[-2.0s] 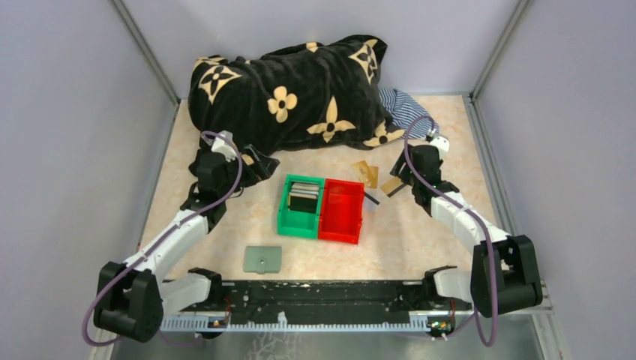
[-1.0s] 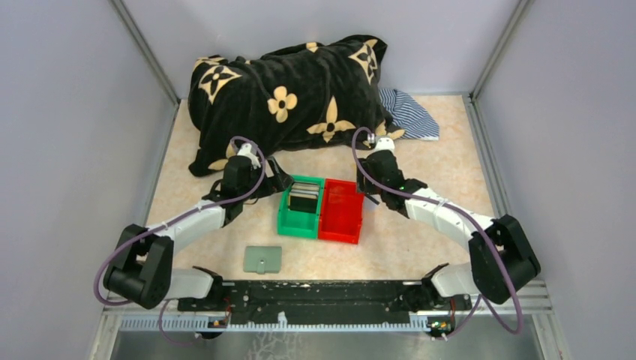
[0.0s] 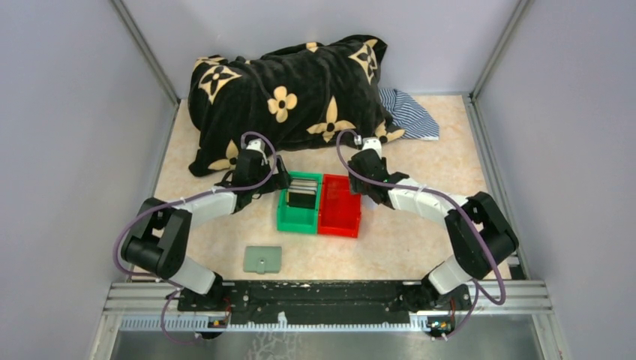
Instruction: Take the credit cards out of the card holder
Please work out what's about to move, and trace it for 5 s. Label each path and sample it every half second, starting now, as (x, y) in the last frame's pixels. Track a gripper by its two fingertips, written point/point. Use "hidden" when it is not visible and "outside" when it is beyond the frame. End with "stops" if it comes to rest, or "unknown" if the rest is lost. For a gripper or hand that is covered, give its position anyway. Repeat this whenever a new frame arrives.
green bin with card stack: (299, 203) (301, 190) (302, 184) stops
red bin: (340, 206) (342, 192) (342, 186) (342, 185) (342, 185) (342, 185) (342, 185) (342, 185) (342, 185) (342, 183) (344, 176)
grey-green card holder: (262, 260) (262, 260) (262, 260) (262, 260) (262, 260) (262, 260) (262, 260) (270, 253) (297, 231) stops
robot's left gripper: (267, 183)/(289, 178) (267, 173)/(289, 168) (269, 162)/(291, 157) (259, 167)/(281, 160) (236, 183)/(256, 169) (232, 201)/(250, 184) (226, 195)/(241, 176) (224, 191)/(239, 172) (230, 192)/(244, 174) (240, 196)/(256, 181) (238, 191)/(255, 177)
robot's right gripper: (356, 184)/(373, 182) (358, 171)/(375, 170) (352, 164)/(371, 162) (362, 158)/(369, 157) (308, 206)/(308, 206) (289, 229)/(289, 229) (267, 246)/(267, 246) (277, 253)/(277, 253) (307, 225)/(307, 225) (317, 213)/(318, 213) (333, 203)/(334, 202)

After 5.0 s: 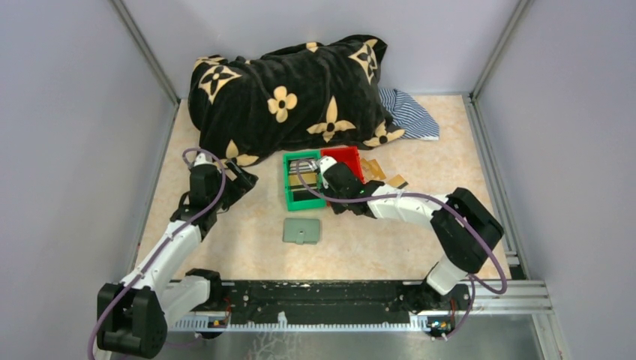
grey-green card holder: (301, 231) (301, 231) (305, 232) (322, 233) (331, 230) (331, 230) (334, 231) (348, 234) (356, 235) stops
robot's left gripper: (238, 191)/(255, 177) (265, 218)/(282, 211) (287, 230)/(300, 225) (305, 246)/(306, 246) (321, 235)/(329, 236) (301, 226)/(315, 229) (314, 224)/(327, 228) (337, 231)/(349, 234) (349, 226)/(360, 229) (343, 223)/(355, 225) (349, 220)/(361, 222)
robot's right gripper: (333, 203)/(334, 202) (330, 204)/(332, 203) (332, 213)/(333, 213) (341, 211)/(341, 211) (349, 216)/(349, 216) (356, 216)/(357, 216) (360, 213)/(362, 212) (365, 215)/(366, 214) (365, 219)/(368, 218) (359, 231)/(367, 228) (362, 233)/(370, 231)

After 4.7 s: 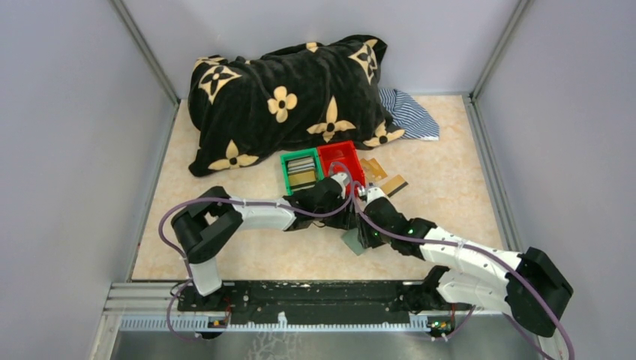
robot's left gripper: (347, 221)/(358, 224) (351, 219)/(362, 221) (347, 216)/(359, 218) (346, 215)/(358, 217) (347, 214)/(359, 217) (349, 213)/(360, 216) (342, 222)/(352, 226) (335, 231)/(346, 241) (341, 226)/(352, 237) stops
robot's right gripper: (359, 237)/(367, 235) (362, 236)/(371, 233) (360, 235)/(369, 233) (366, 232)/(366, 232) (365, 230)/(365, 230) (363, 241)/(369, 240) (369, 234)/(382, 233) (372, 229)/(386, 229) (380, 238)/(380, 238) (382, 246)/(382, 246) (382, 254)/(382, 254)

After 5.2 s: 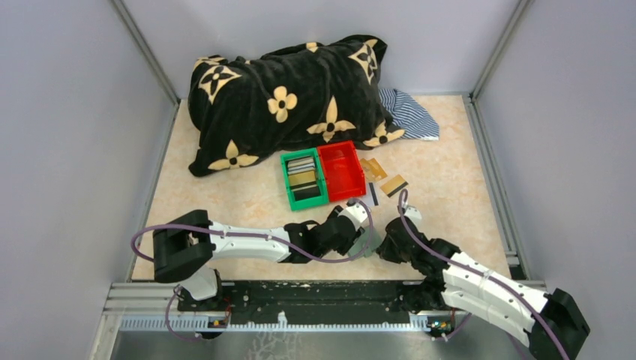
grey-green card holder: (365, 243) (363, 242) (359, 240) (356, 239) (356, 238) (356, 238) (354, 237) (353, 236) (349, 234) stops
robot's left gripper: (341, 225)/(353, 236) (340, 225)/(352, 235) (337, 222)/(348, 233) (333, 221)/(345, 231) (332, 225)/(343, 235) (334, 226)/(345, 236) (330, 224)/(341, 233) (329, 225)/(341, 233) (328, 225)/(340, 233) (327, 227)/(338, 236) (325, 220)/(337, 229)
robot's right gripper: (379, 251)/(379, 251) (378, 246)/(378, 246) (374, 237)/(374, 237) (365, 230)/(365, 230) (370, 219)/(370, 219) (372, 235)/(372, 235) (369, 236)/(369, 236) (365, 232)/(365, 232) (359, 224)/(359, 224) (353, 223)/(353, 223) (350, 223)/(350, 223)

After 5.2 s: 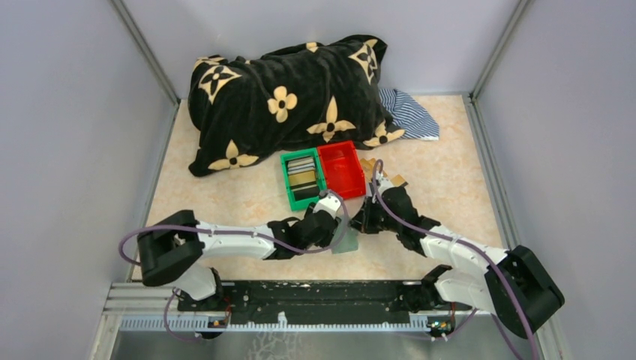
robot's left gripper: (319, 223)/(331, 230) (323, 223)/(335, 229) (323, 223)/(335, 229) (322, 222)/(335, 228) (349, 193)/(368, 198) (339, 209)/(356, 212) (345, 212)/(358, 214) (350, 215)/(350, 215) (337, 218)/(338, 218) (324, 213)/(329, 213) (320, 213)/(324, 213)
robot's right gripper: (349, 223)/(349, 223) (340, 224)/(340, 224) (357, 231)/(357, 231) (370, 233)/(370, 233) (366, 234)/(366, 234) (366, 235)/(366, 235) (366, 236)/(366, 236) (366, 236)/(366, 236) (366, 238)/(366, 238) (366, 240)/(366, 240) (361, 237)/(361, 237)

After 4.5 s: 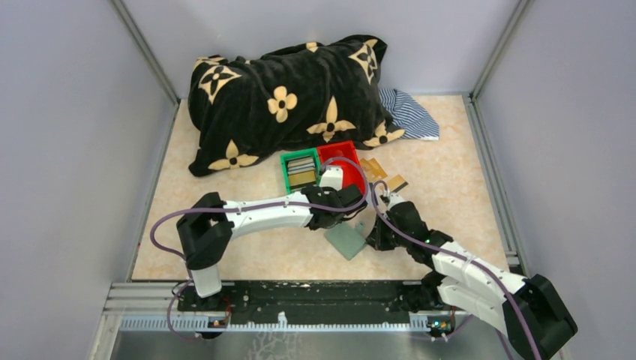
grey-green card holder: (346, 240) (344, 241) (342, 242) (336, 243) (324, 243) (320, 242) (323, 242) (328, 245) stops
robot's left gripper: (324, 213)/(328, 213) (319, 213)/(323, 213) (303, 195)/(310, 194) (300, 197)/(308, 196) (292, 200)/(300, 198) (287, 194)/(296, 193) (301, 207)/(308, 207) (317, 218)/(323, 219) (317, 223)/(327, 225) (321, 218)/(331, 220) (328, 213)/(338, 215)
robot's right gripper: (366, 240)/(366, 240) (360, 237)/(360, 237) (342, 247)/(342, 247) (329, 249)/(329, 249) (315, 246)/(315, 246) (312, 237)/(312, 237) (314, 239)/(314, 239) (320, 244)/(320, 244) (324, 243)/(324, 243) (330, 235)/(330, 235) (340, 255)/(340, 255)

